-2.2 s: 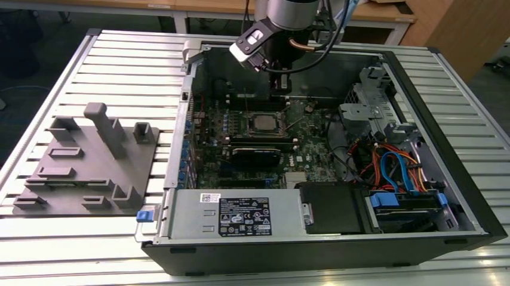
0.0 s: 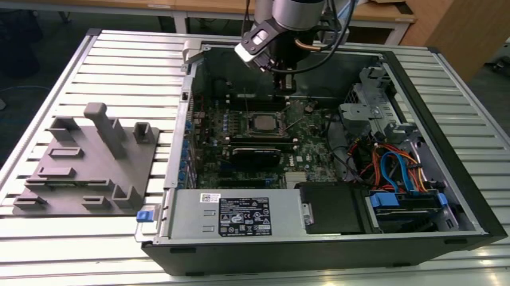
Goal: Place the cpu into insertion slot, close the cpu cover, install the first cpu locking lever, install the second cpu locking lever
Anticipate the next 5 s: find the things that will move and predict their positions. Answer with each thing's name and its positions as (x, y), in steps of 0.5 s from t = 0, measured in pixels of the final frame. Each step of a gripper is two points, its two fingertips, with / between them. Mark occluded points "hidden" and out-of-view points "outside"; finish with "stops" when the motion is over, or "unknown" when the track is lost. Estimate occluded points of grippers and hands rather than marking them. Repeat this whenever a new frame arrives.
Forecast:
gripper: (276, 106)/(276, 105) (277, 106)/(277, 105) (279, 106)/(278, 105) (280, 106)/(280, 105) (282, 106)/(282, 105) (284, 106)/(284, 105) (285, 105)/(285, 105) (287, 105)/(287, 105) stops

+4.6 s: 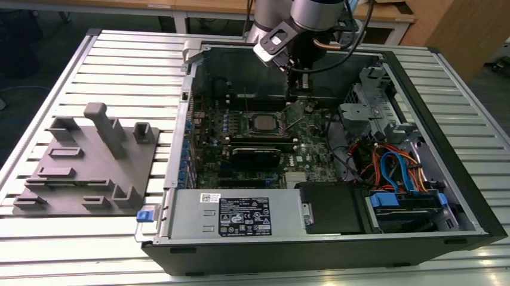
gripper: (289, 105)/(289, 105) (290, 105)/(290, 105) (290, 105)/(290, 105) (292, 105)/(292, 105) (292, 105)/(292, 105) (293, 105)/(293, 105) (294, 105)/(294, 105) (296, 105)/(296, 105) (298, 105)/(298, 105) (300, 105)/(300, 105) (302, 105)/(302, 105)

